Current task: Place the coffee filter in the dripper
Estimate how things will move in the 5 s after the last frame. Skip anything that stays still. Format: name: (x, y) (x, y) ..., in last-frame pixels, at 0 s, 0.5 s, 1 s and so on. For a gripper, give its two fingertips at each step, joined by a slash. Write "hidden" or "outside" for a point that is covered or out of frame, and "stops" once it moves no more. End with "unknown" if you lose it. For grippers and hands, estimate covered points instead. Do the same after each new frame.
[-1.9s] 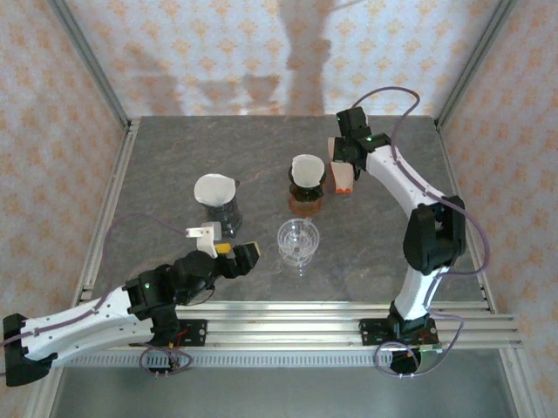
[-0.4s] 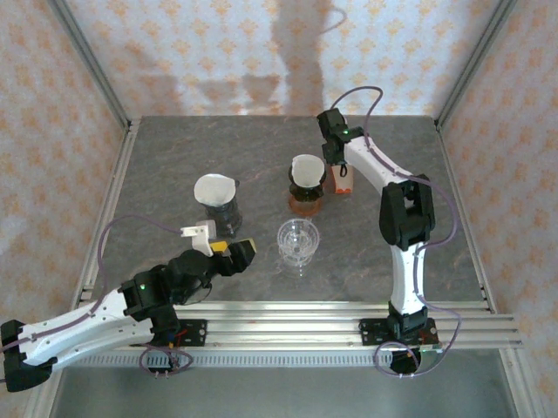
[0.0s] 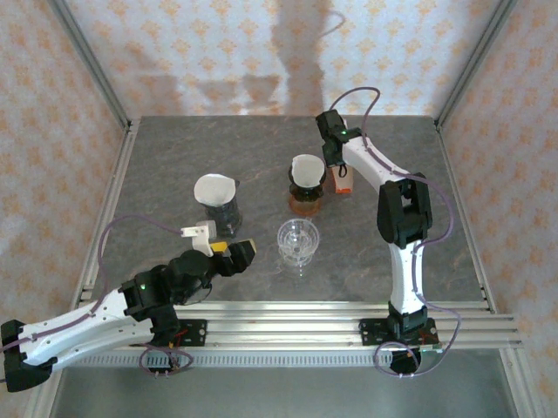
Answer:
white paper coffee filter: hidden hidden (371, 194) (344, 211) (310, 228) (302, 228) (308, 235) (293, 233) (291, 233) stops
robot's left gripper: (226, 243)/(252, 242) (225, 243)/(250, 241) (223, 243)/(247, 241) (222, 245)/(247, 243) (223, 243)/(249, 241) (231, 240)/(257, 240) (258, 233)/(280, 235) (267, 235)/(288, 237) (266, 234)/(285, 235) (259, 233)/(279, 233) (259, 234)/(280, 235)
robot's right gripper: (345, 156)/(345, 156) (348, 156)/(348, 156) (381, 178)/(381, 178) (359, 198)/(359, 198) (322, 214)/(322, 214) (318, 214)/(318, 214) (315, 214)/(315, 214) (301, 217)/(305, 216) (304, 212)/(316, 210) (293, 220)/(305, 219) (296, 224)/(304, 223)

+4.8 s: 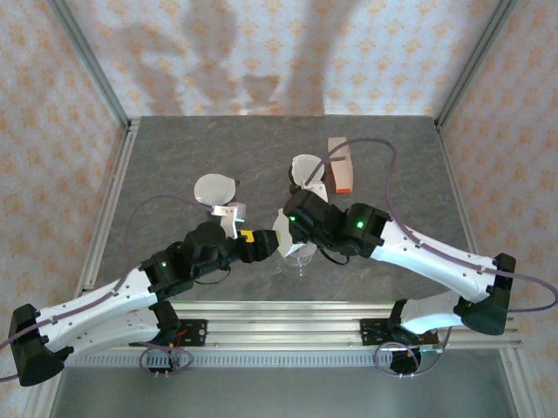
robot's left gripper: (259, 233)/(279, 234) (259, 235)/(280, 236) (261, 234)/(283, 235) (265, 235)/(286, 236) (268, 236)/(283, 236) (268, 237)/(280, 237) (269, 239)/(281, 239) (269, 239)/(282, 239) (269, 240)/(282, 240) (266, 239)/(284, 239) (265, 236)/(282, 235)
robot's right gripper: (296, 221)/(301, 221) (296, 224)/(307, 223) (308, 224)/(308, 224) (311, 225)/(311, 225) (310, 227)/(310, 227) (311, 226)/(311, 226) (307, 227)/(322, 223) (301, 236)/(323, 230) (300, 238)/(321, 232) stops

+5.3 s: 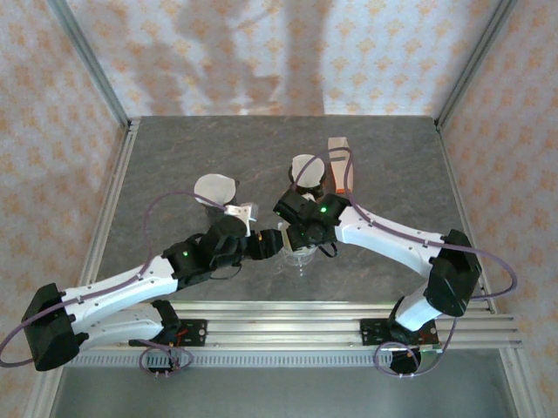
robot's right gripper: (299, 240)/(318, 233) (299, 240)/(318, 234) (299, 240)/(318, 234) (299, 240)/(318, 234) (299, 239)/(318, 234) (301, 233)/(321, 228) (312, 230)/(333, 227) (314, 231)/(337, 227) (300, 222)/(322, 217) (300, 221)/(322, 215) (302, 238)/(323, 232)

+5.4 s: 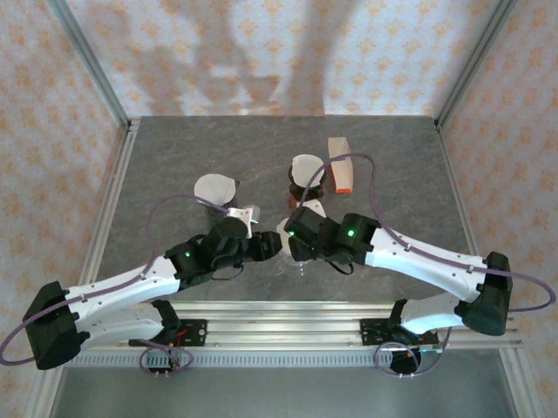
robot's left gripper: (272, 240)/(282, 239) (272, 240)/(282, 239) (271, 241)/(282, 239) (270, 241)/(283, 239) (266, 240)/(285, 237) (255, 226)/(277, 226) (184, 203)/(197, 197) (185, 218)/(186, 216) (191, 205)/(191, 205) (197, 202)/(197, 202) (207, 209)/(207, 209)
robot's right gripper: (298, 245)/(319, 238) (302, 239)/(324, 234) (309, 243)/(332, 238) (315, 229)/(339, 225) (317, 227)/(341, 224) (323, 222)/(348, 220) (325, 225)/(349, 223) (330, 226)/(354, 225) stops

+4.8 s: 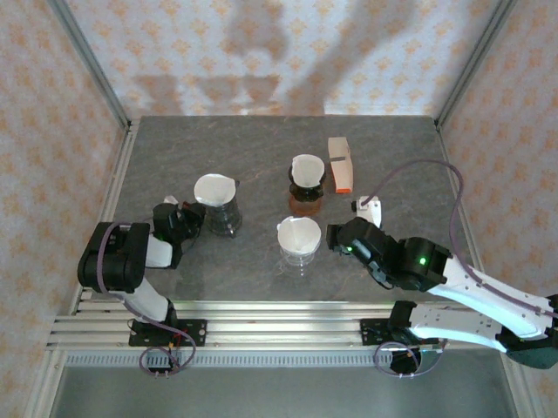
gray carafe with lined dripper: (219, 205) (227, 206) (247, 209) (254, 212) stops
robot's left gripper: (205, 206)/(205, 206) (215, 208)/(215, 208) (234, 211)/(234, 211) (239, 213)/(239, 213) (208, 206)/(210, 203) (155, 214)/(180, 194) (151, 205)/(182, 195) (160, 203)/(190, 197) (159, 197)/(190, 190) stops
robot's right gripper: (334, 226)/(358, 225) (332, 227)/(356, 226) (331, 227)/(355, 226) (332, 226)/(356, 225) (340, 209)/(377, 213) (369, 191)/(403, 203) (373, 188)/(406, 202) (378, 189)/(411, 203) (390, 185)/(421, 199) (384, 193)/(414, 202) (383, 191)/(412, 200)

